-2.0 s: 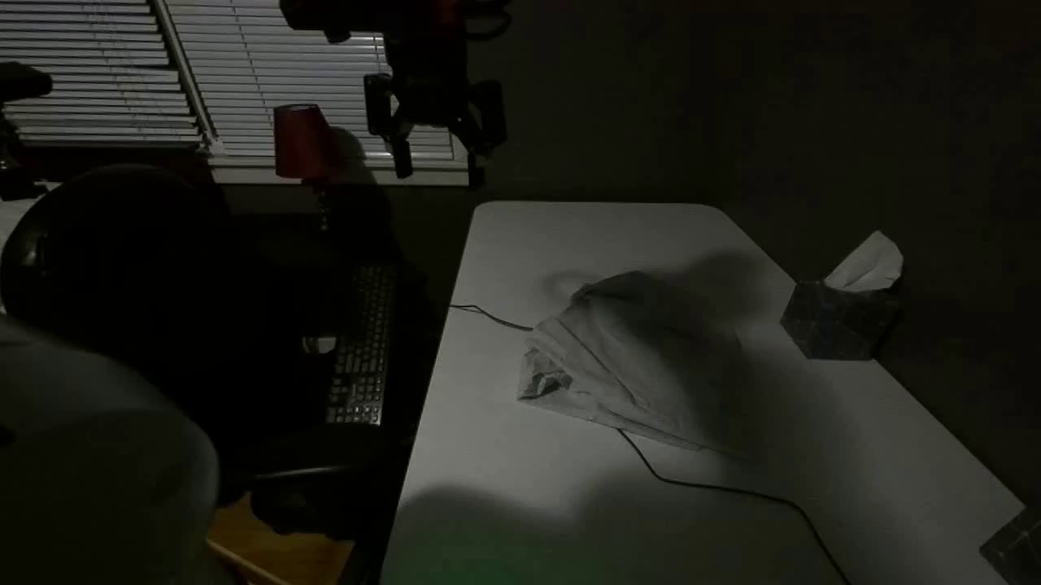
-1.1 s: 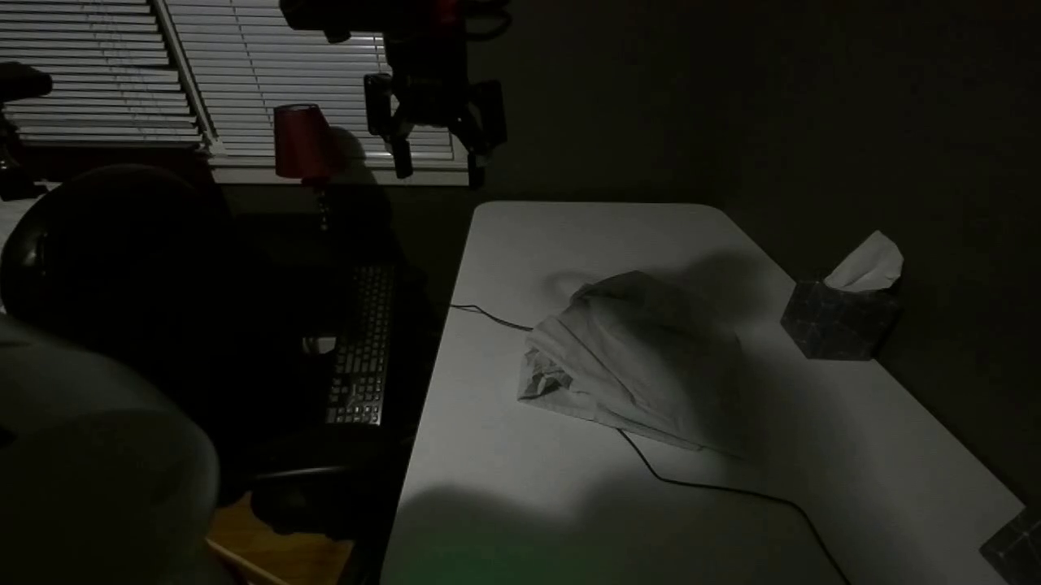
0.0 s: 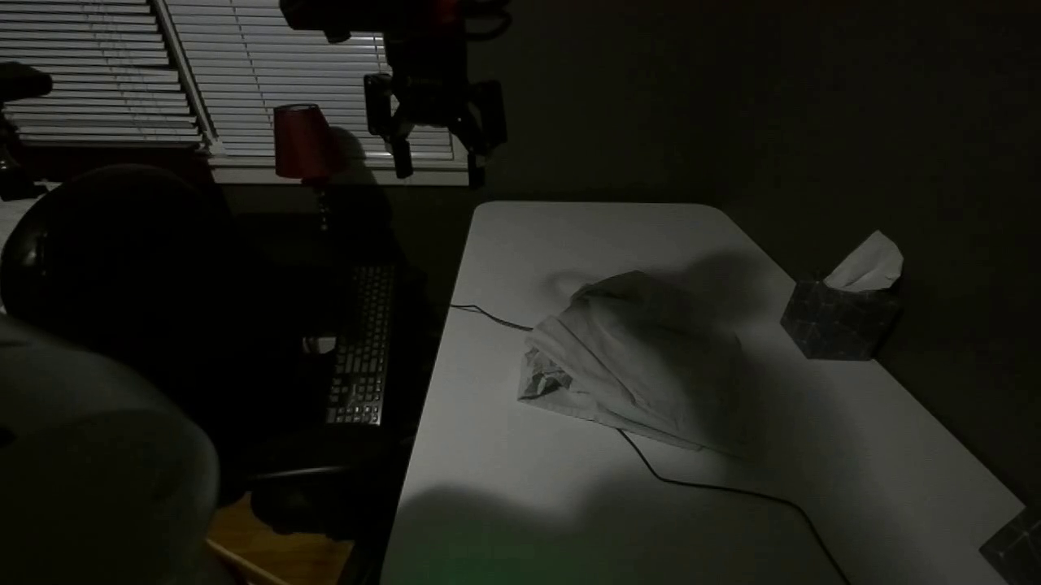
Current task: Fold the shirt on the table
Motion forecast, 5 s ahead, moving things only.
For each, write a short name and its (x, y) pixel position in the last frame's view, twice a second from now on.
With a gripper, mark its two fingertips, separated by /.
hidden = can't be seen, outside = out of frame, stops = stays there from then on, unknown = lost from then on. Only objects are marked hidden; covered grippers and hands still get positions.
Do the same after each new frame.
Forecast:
light grey shirt: (641, 362) (641, 362) (641, 362) (641, 362) (641, 362) (641, 362) (641, 362) (640, 362) (635, 362) (630, 362) (588, 357)
gripper: (478, 188)/(411, 179) (478, 188)/(411, 179) (487, 190)/(422, 182) (523, 245)/(468, 242) (549, 296)/(500, 293) (566, 321)/(521, 318) (566, 339)/(525, 337) (564, 354)/(524, 352) (558, 367)/(535, 367) (540, 360)/(538, 360) (502, 326)/(501, 326)

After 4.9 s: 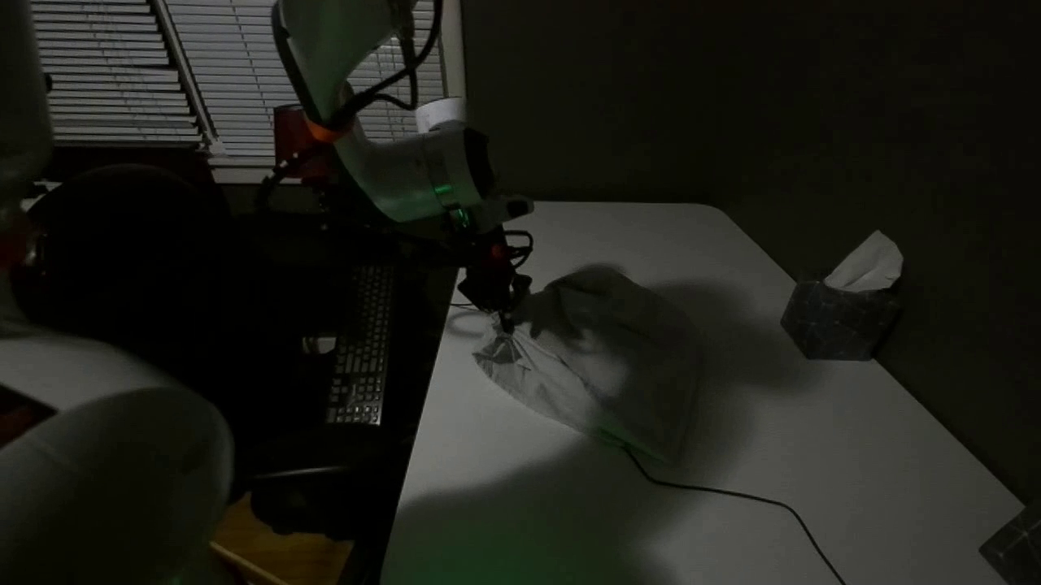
light grey shirt: (597, 359) (531, 348) (525, 356) (532, 372) (540, 374) (556, 378) (566, 382) (574, 386) stops
gripper: (510, 331)/(508, 331) (455, 297)/(454, 296) (457, 292)/(456, 291) (481, 328)/(480, 327) (521, 349)/(520, 348) (559, 384)/(558, 383) (595, 406)/(593, 404) (627, 421)/(625, 420) (644, 423)/(624, 415) (632, 377)/(583, 365) (596, 359)/(541, 349)

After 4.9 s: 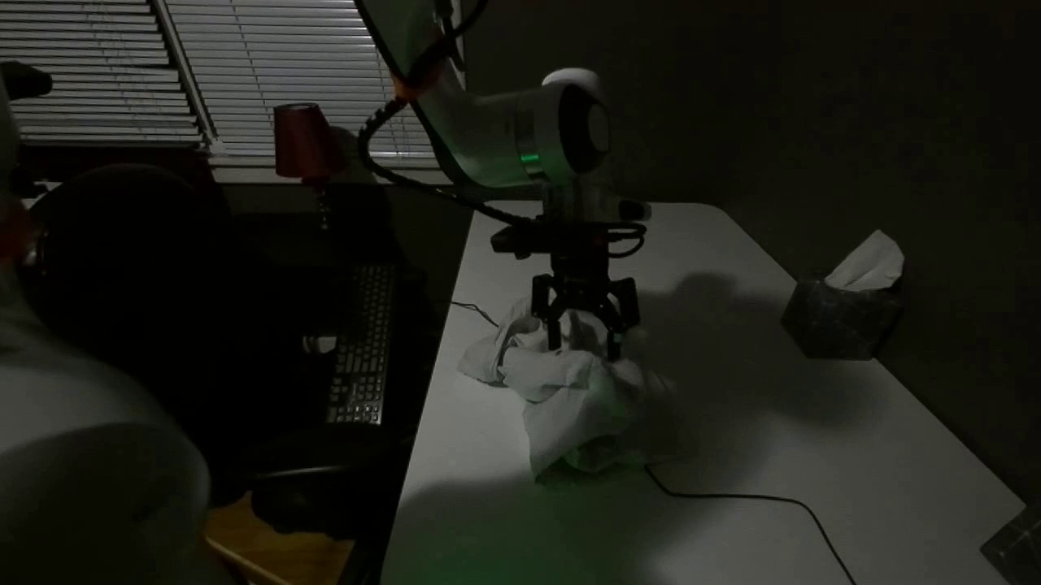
gripper: (613, 360)/(559, 351) (523, 350)/(480, 328) (514, 350)/(473, 326) (501, 371)/(465, 346) (505, 386)/(475, 360) (516, 385)/(487, 360) (517, 381)/(503, 371) (510, 361)/(508, 361) (523, 320)/(522, 320) (569, 303)/(567, 302) (593, 328)/(591, 328)

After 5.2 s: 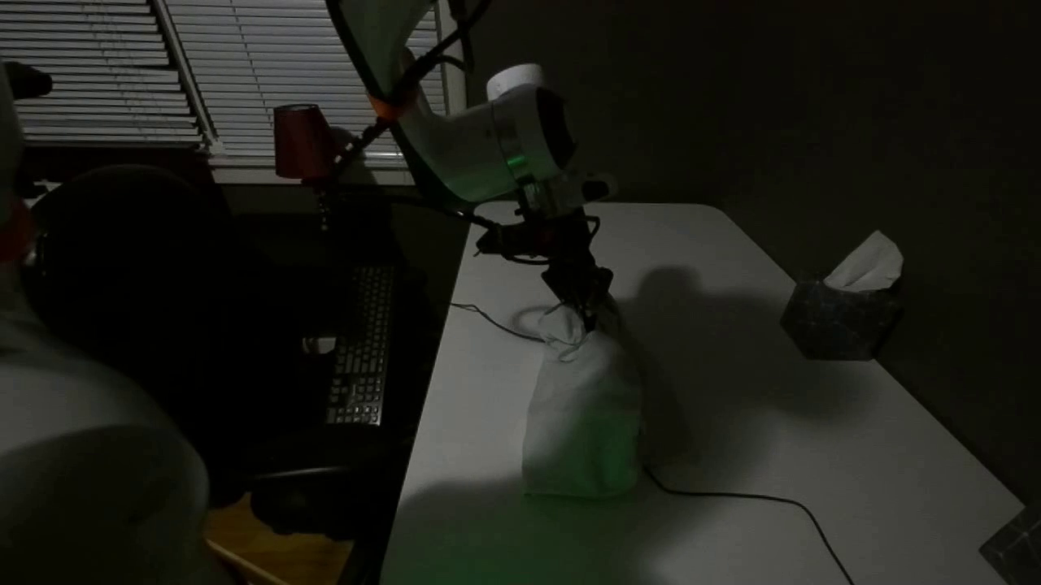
light grey shirt: (592, 405) (606, 382) (612, 383) (623, 375) (627, 366) (626, 362) (626, 362) (626, 362) (626, 363) (627, 364) (638, 367)
gripper: (593, 328)/(591, 328) (611, 309)/(609, 308) (628, 338)/(626, 338) (639, 361)/(636, 360) (652, 347)/(622, 339) (670, 306)/(623, 291) (640, 308)/(604, 284) (618, 363)/(597, 330) (619, 395)/(614, 358) (617, 403)/(621, 367) (634, 402)/(632, 368)

